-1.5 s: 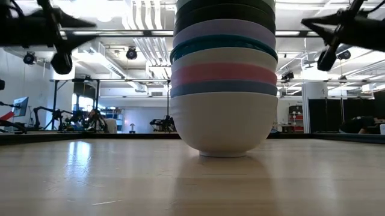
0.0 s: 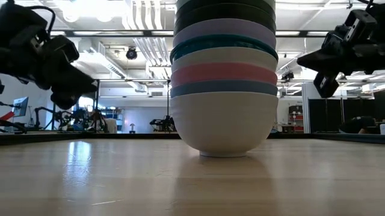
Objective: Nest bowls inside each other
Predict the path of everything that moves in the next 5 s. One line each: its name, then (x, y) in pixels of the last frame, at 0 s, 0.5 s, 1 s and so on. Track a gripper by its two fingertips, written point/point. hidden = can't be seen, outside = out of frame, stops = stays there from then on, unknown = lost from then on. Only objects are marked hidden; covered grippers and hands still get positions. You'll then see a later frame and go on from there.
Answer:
left gripper: (94, 81)/(97, 89) (91, 97)/(93, 104) (88, 113)/(89, 119) (84, 130)/(85, 134) (87, 94)/(90, 100) (90, 58)/(95, 66) (92, 37)/(98, 47) stops

